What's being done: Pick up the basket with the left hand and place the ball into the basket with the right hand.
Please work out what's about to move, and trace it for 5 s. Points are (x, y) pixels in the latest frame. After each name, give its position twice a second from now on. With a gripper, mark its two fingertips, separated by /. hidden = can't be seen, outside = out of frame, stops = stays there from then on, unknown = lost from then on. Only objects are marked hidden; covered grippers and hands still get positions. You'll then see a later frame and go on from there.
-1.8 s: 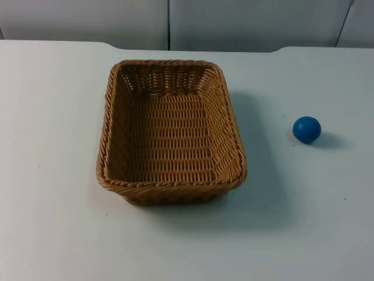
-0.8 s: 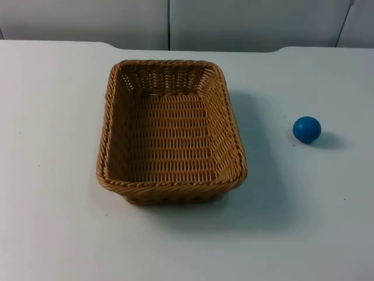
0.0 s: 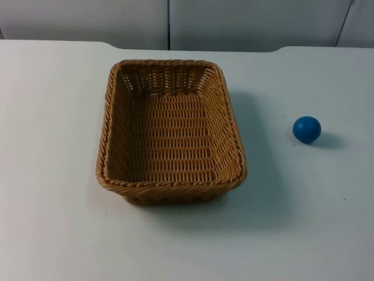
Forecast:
brown wicker basket: (171, 132) (171, 132) (171, 132) (171, 132) (173, 131) (178, 128) (184, 110) (181, 68) (163, 53) (145, 47) (150, 57)
robot's left gripper: outside (69, 60)/(124, 52) (108, 122)/(159, 114) (98, 121)/(151, 121) (107, 134)/(136, 135) (123, 133)/(132, 132) (136, 96)/(143, 95) (115, 54)/(123, 51) (113, 38)/(120, 35) (93, 34)/(100, 31) (96, 41)/(104, 38)

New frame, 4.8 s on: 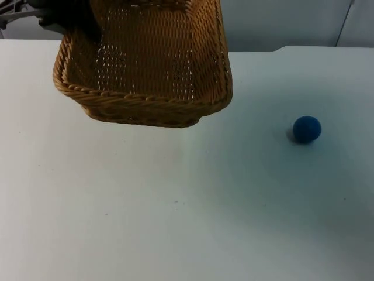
brown wicker basket: (144, 49) (159, 68) (158, 69) stops
blue ball: (307, 129) (307, 129) (307, 129) (307, 129) (307, 129) (307, 129) (309, 129) (314, 129) (316, 128) hidden hidden
robot's left gripper: (92, 39)/(99, 36) (107, 55)/(114, 53) (105, 58)/(112, 55) stops
robot's right gripper: outside outside (338, 28)/outside (287, 90)/(338, 86) (284, 115)/(333, 116) (281, 127)/(330, 128) (280, 128)/(329, 129) (303, 129)/(327, 130) (299, 129)/(324, 130) (289, 36)/(317, 38) outside

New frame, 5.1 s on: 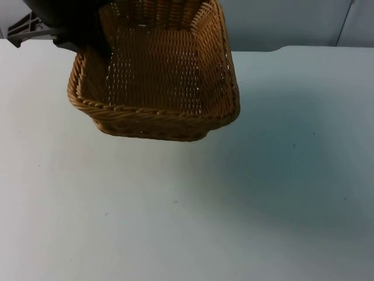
brown wicker basket: (155, 68) (152, 66) (148, 64) (147, 63) (148, 63) (148, 63) (148, 64) stops
blue ball: hidden hidden hidden (176, 50) (175, 57) (180, 73) (184, 93) (182, 108) (189, 108) stops
robot's left gripper: (103, 57)/(110, 54) (103, 56)/(110, 54) (102, 55)/(108, 52) (95, 52)/(102, 49) (97, 54)/(103, 52) stops
robot's right gripper: outside outside (162, 24)/(186, 14) (159, 57)/(182, 47) (159, 61)/(182, 51) (147, 66)/(192, 46) (145, 61)/(191, 40) outside outside outside outside

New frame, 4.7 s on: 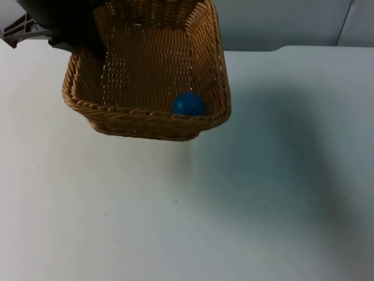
brown wicker basket: (148, 66) (147, 68) (148, 83) (154, 109) (161, 116) (160, 120) (159, 124) stops
blue ball: (189, 107) (188, 109) (187, 124) (191, 150) (197, 156) (196, 159) (195, 163) stops
robot's left gripper: (98, 56)/(105, 53) (98, 57)/(105, 54) (99, 67)/(106, 65) (114, 114)/(121, 112) (118, 115)/(124, 113) (112, 120)/(118, 118) (111, 125)/(119, 123) (75, 121)/(126, 113) (22, 20)/(83, 20) outside outside

